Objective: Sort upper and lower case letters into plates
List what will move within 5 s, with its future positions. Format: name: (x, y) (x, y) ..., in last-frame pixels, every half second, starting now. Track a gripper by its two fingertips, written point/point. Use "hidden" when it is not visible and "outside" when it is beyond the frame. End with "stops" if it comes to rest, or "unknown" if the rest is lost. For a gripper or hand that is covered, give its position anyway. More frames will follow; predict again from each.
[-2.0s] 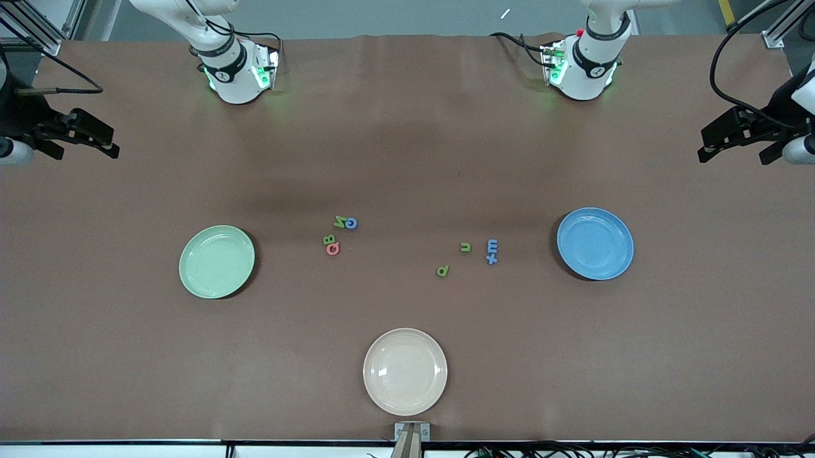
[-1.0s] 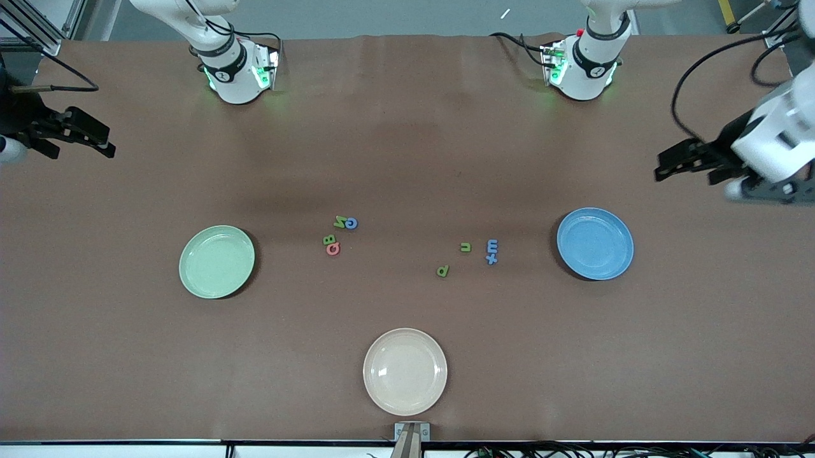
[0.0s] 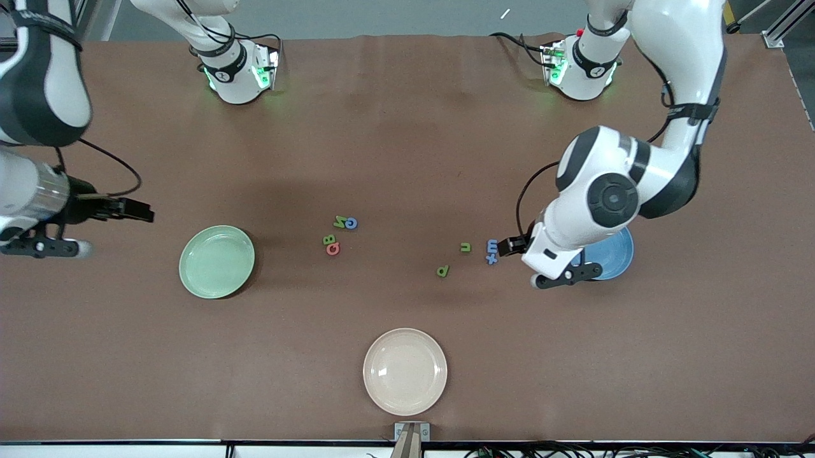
robot's left gripper: (506, 253)/(543, 244) (480, 254)/(514, 247) (476, 242)/(508, 237) (479, 242)/(508, 239) (479, 247)/(504, 244) (489, 249)/(498, 248) (508, 256)/(517, 254) (572, 240)/(582, 238) (607, 233)/(617, 232) (610, 238)/(620, 238) (605, 241)/(615, 242)
robot's right gripper: (112, 218)/(155, 219) (223, 234)/(262, 240) (281, 248)/(315, 253) (311, 251)/(335, 256) (320, 252)/(343, 257) (324, 250)/(345, 255) (327, 249)/(344, 253) (326, 251)/(338, 254) (262, 264)/(275, 267) (223, 261)/(235, 262) (227, 255)/(240, 256)

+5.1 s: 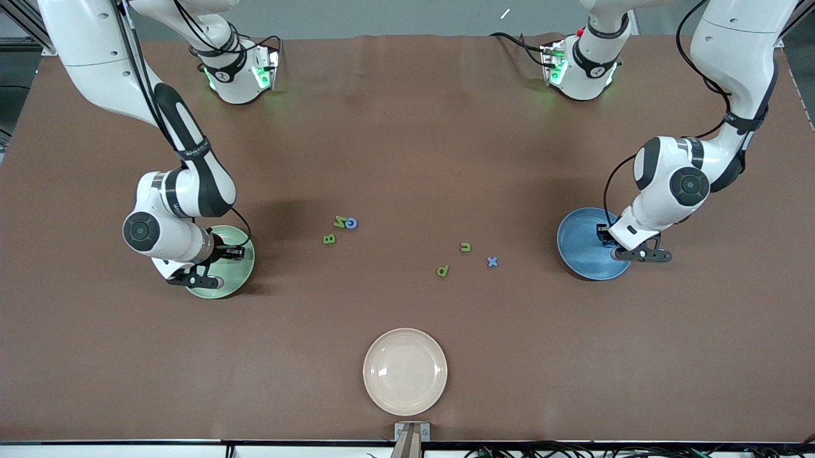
green letter B: (329, 239) (329, 239) (329, 239) hidden hidden hidden hidden hidden hidden hidden (219, 248)
robot's left gripper: (605, 242)/(615, 242) (592, 243)/(623, 246) (554, 246)/(589, 247) (512, 248)/(545, 242) (499, 255)/(530, 247) (489, 261)/(520, 254) (479, 262)/(507, 256) (484, 264)/(502, 261) (490, 265)/(498, 263) (507, 272)/(516, 270) (554, 248)/(564, 247)
robot's right gripper: (227, 255)/(241, 256) (213, 253)/(246, 256) (269, 249)/(302, 252) (306, 244)/(338, 243) (312, 244)/(338, 241) (317, 245)/(333, 244) (309, 249)/(321, 248) (240, 250)/(253, 249) (203, 253)/(215, 251) (213, 253)/(225, 251) (199, 249)/(226, 245)

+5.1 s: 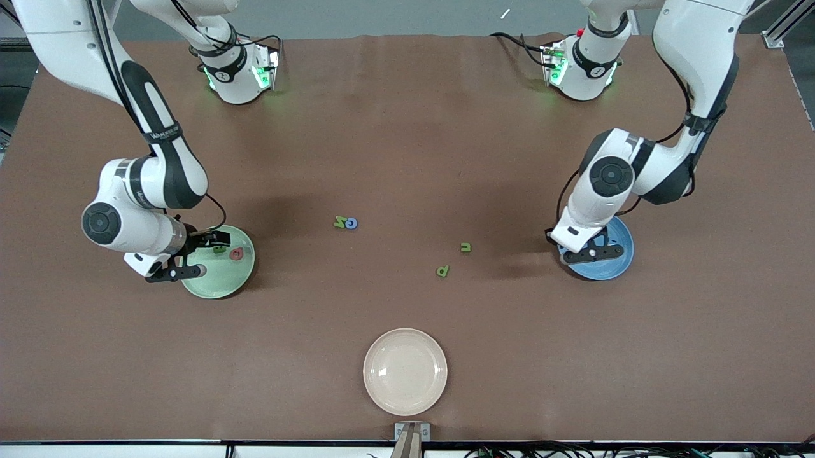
robot's left gripper: (562, 245)/(571, 243) (595, 234)/(604, 234) (603, 233)/(612, 233) (598, 234)/(606, 234) (596, 234)/(607, 234) (577, 238)/(610, 240) (536, 240)/(570, 238) (490, 245)/(523, 239) (468, 252)/(500, 244) (459, 251)/(490, 244) (459, 249)/(484, 245)
robot's right gripper: (196, 248)/(227, 243) (252, 231)/(286, 235) (295, 221)/(325, 233) (326, 209)/(345, 234) (330, 214)/(343, 243) (345, 209)/(351, 239) (350, 208)/(353, 237) (353, 216)/(355, 240) (352, 217)/(355, 240) stops

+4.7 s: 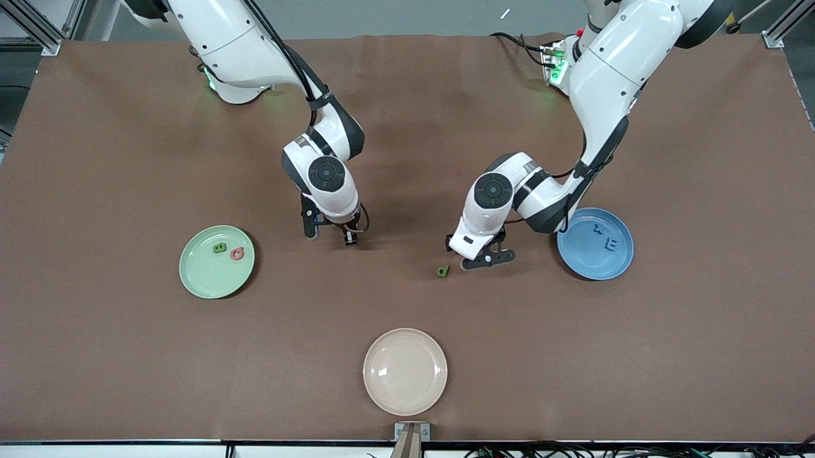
robot's left gripper: (458, 250)/(487, 244) (462, 249)/(480, 245) (470, 252)/(479, 250) (503, 262)/(513, 260) (559, 251)/(569, 249) (592, 245)/(602, 244) (594, 251)/(603, 251) (592, 251)/(602, 252) (586, 249)/(614, 249) (564, 242)/(601, 242) (510, 244)/(547, 243)
robot's right gripper: (351, 220)/(354, 239) (349, 226)/(351, 237) (320, 245)/(326, 255) (278, 255)/(288, 263) (230, 259)/(242, 263) (202, 264)/(213, 266) (201, 265)/(213, 266) (197, 263)/(219, 266) (216, 254)/(249, 258) (280, 241)/(313, 246) (308, 228)/(339, 234)

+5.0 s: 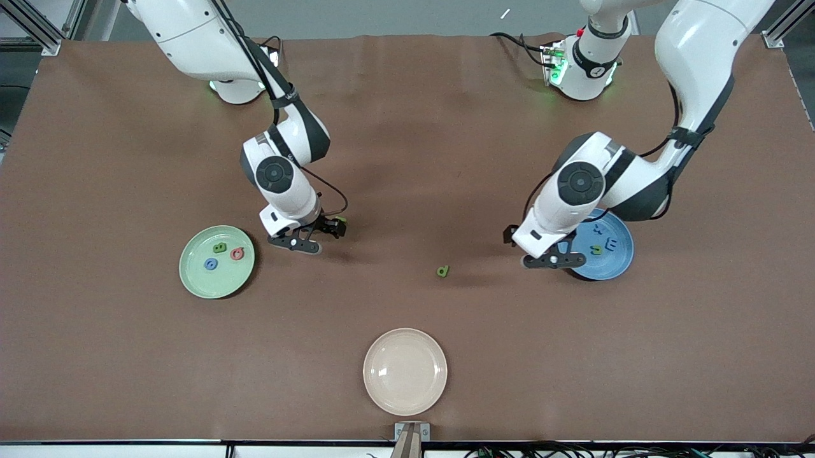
green letter N: (339, 221) (339, 221) (339, 221) (339, 221) hidden hidden hidden hidden hidden (228, 267) (228, 267)
robot's left gripper: (515, 243)/(551, 242) (470, 253)/(505, 252) (441, 268)/(475, 267) (433, 273)/(465, 272) (434, 270)/(456, 270) (440, 273)/(453, 272) (442, 274)/(452, 274) (471, 279)/(481, 277) (516, 258)/(526, 257) (572, 237)/(582, 237) (575, 235)/(585, 236)
robot's right gripper: (306, 229)/(337, 235) (324, 221)/(354, 226) (325, 220)/(353, 226) (332, 222)/(348, 226) (331, 225)/(342, 228) (267, 249)/(279, 251) (208, 263)/(221, 264) (215, 266)/(227, 267) (219, 267)/(231, 267) (203, 269)/(235, 270) (167, 253)/(204, 255)

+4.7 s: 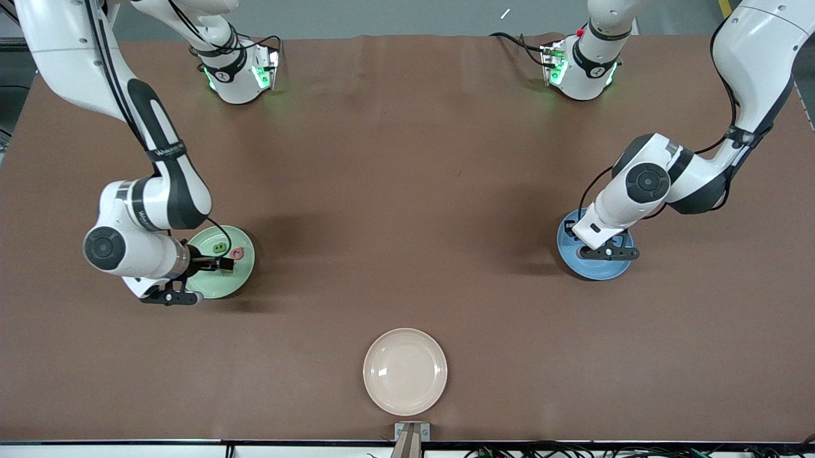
robot's left gripper: (577, 237)/(587, 237) (575, 235)/(585, 235) (575, 234)/(586, 235) (569, 238)/(601, 240) (578, 240)/(613, 241) (585, 249)/(619, 249) (583, 245)/(617, 244) (583, 246)/(619, 243) (644, 238)/(683, 236) (713, 193)/(756, 190) (729, 173)/(777, 171)
robot's right gripper: (195, 266)/(229, 267) (147, 243)/(187, 244) (94, 212)/(138, 213) (59, 197)/(109, 198) (40, 189)/(93, 191) (47, 182)/(99, 183) (44, 171)/(97, 172) (33, 163)/(87, 163) (31, 150)/(85, 150) (27, 134)/(82, 134) (30, 141)/(84, 140)

